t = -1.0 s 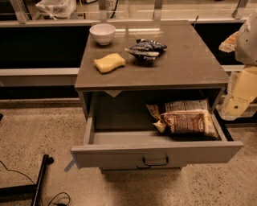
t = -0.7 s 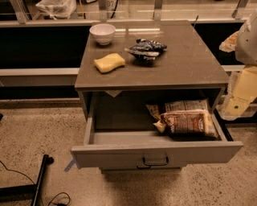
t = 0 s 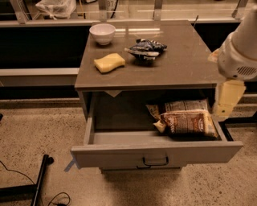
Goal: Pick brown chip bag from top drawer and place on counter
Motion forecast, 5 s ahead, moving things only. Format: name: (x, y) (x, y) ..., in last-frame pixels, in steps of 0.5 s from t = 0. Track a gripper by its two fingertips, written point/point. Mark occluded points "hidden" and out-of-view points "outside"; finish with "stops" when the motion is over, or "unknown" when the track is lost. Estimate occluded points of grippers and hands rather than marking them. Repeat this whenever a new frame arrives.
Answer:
brown chip bag: (183, 118) (183, 118) (183, 118) (183, 118) (183, 118) (183, 118) (184, 119) (186, 116) (189, 105) (195, 78) (193, 59)
robot gripper: (218, 118)/(209, 58) (204, 136)/(195, 86) (190, 140)/(184, 99) (183, 140)/(178, 103) (182, 135)/(180, 103) (182, 131)/(181, 106) (182, 127)/(182, 115) (186, 119)/(185, 108) (191, 106)/(190, 94) (198, 79)/(198, 66) (196, 60)/(196, 47)

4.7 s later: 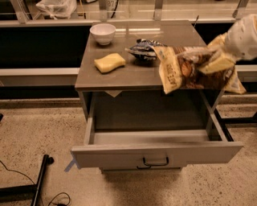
brown chip bag: (197, 69) (191, 54) (185, 40) (181, 29) (179, 22) (178, 17) (179, 20) (180, 23) (180, 26) (179, 34) (179, 39)
robot gripper: (200, 70)/(200, 56) (194, 55)/(194, 42) (187, 41)/(188, 29) (182, 30)/(184, 18) (179, 23)/(181, 12) (177, 17)/(178, 8) (177, 20)/(178, 11) (177, 22)/(178, 14) (177, 25)/(175, 10) (176, 28)/(172, 14) (171, 26)/(177, 25)

